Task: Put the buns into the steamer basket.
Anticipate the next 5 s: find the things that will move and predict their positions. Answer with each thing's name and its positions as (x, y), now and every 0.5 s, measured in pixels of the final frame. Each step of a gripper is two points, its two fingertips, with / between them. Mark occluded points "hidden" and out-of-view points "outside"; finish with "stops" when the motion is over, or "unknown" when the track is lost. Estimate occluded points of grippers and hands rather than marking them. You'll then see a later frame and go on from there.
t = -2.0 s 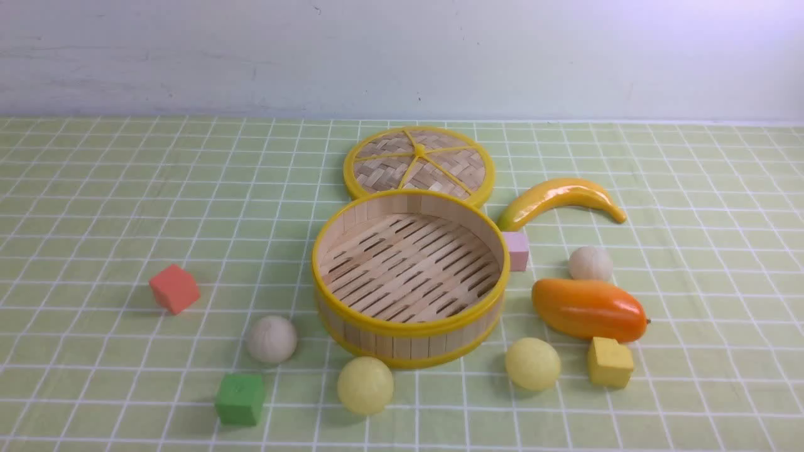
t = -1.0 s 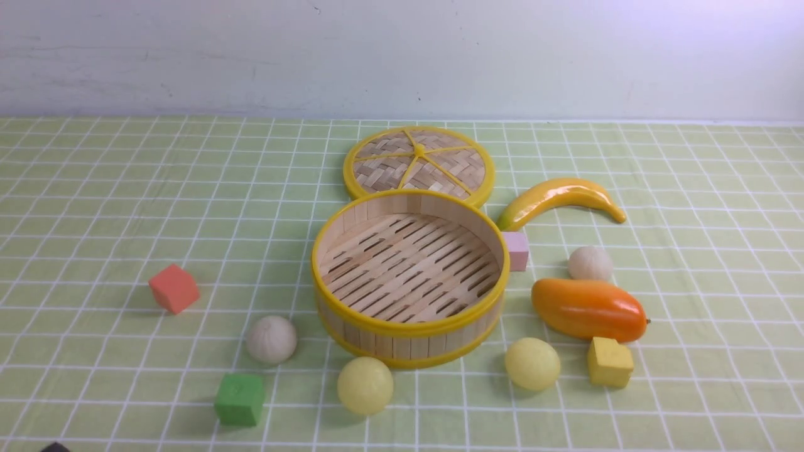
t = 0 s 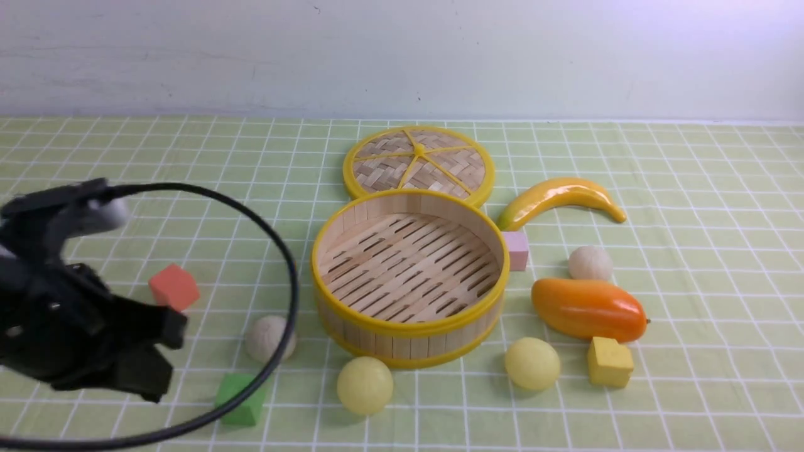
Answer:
white bun: (271, 339) (271, 341) (271, 343) (271, 345) (340, 235) (356, 265) (356, 262) (356, 261) hidden hidden hidden
yellow bun: (364, 384) (364, 384) (364, 384) (364, 384) (364, 384) (364, 384) (364, 384) (364, 384) (364, 384) (362, 387) (354, 398)
robot's left gripper: (158, 381)/(158, 381) (261, 324)/(261, 324) (263, 318)/(287, 323) (274, 336)/(276, 336) (333, 227)/(333, 227) (352, 253)/(371, 259) (347, 278)/(347, 278) (349, 364)/(362, 370) (361, 364)/(385, 375) (365, 361)/(387, 373) (362, 386)/(362, 386)

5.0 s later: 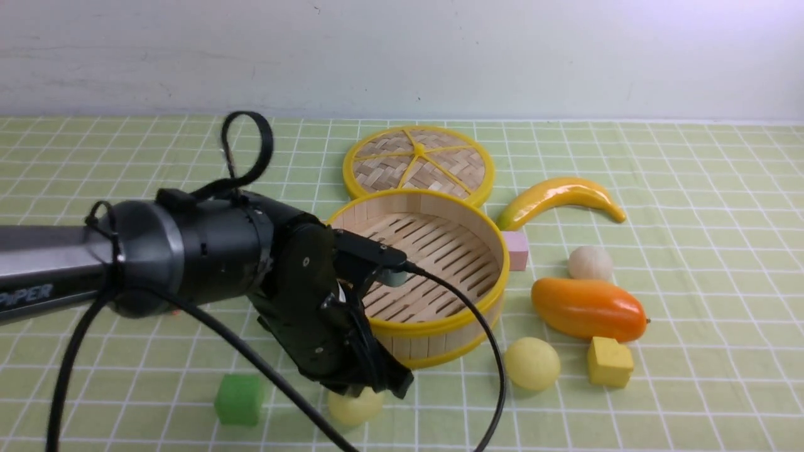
yellow bun: (354, 398) (411, 284) (413, 294) stops
yellow bun: (533, 364) (533, 364) (533, 364) (533, 364) (533, 364) (533, 364) (533, 364) (533, 364) (533, 364) (518, 332) (493, 277)
robot's left gripper: (362, 386)/(362, 386) (415, 267)/(415, 267) (406, 267)/(432, 281) (348, 223)/(348, 223) (242, 373)/(242, 373) (210, 422)/(210, 422) stops
robot's right gripper: outside outside outside outside outside outside (751, 431)/(783, 431) (542, 361)/(567, 355) (520, 347)/(543, 341) (523, 353)/(540, 349) (539, 306)/(540, 305)

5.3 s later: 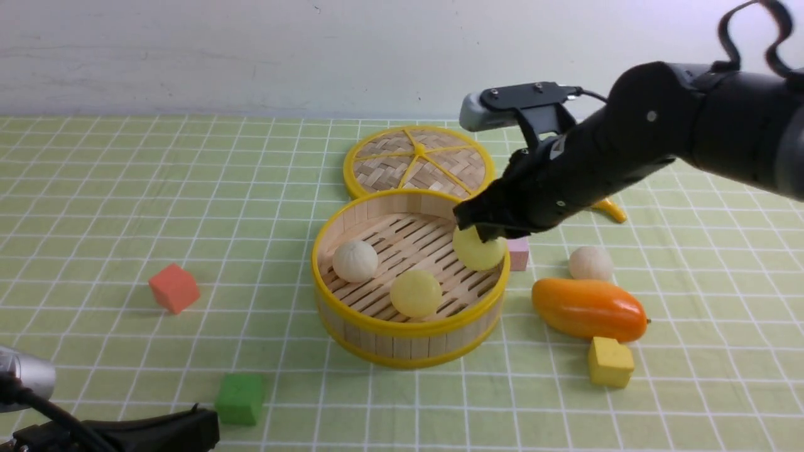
yellow bun: (479, 245) (461, 261) stops
white bun: (590, 265) (590, 265) (590, 265) (590, 265) (591, 265) (541, 232) (417, 216) (405, 232) (400, 239) stops
robot's right gripper: (483, 229)/(485, 229) (453, 250)/(473, 244) (568, 198)/(605, 191) (583, 239)/(614, 240) (580, 248)/(603, 248) (588, 236)/(590, 236) (417, 200)/(422, 199) (397, 206)/(435, 197) (608, 287)/(614, 285) (802, 352)/(802, 352) outside

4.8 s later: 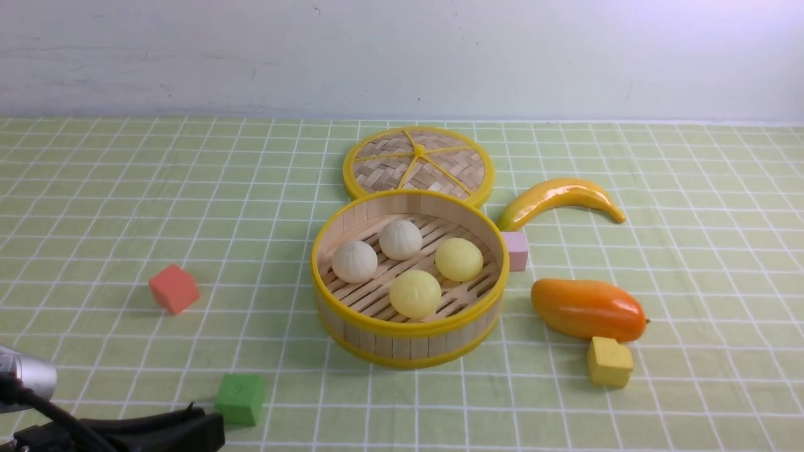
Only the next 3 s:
robot's left gripper: (203, 424)/(217, 430) (204, 428)/(219, 435) (203, 429)/(220, 436) (201, 407)/(220, 414) (50, 383)/(57, 384) outside outside

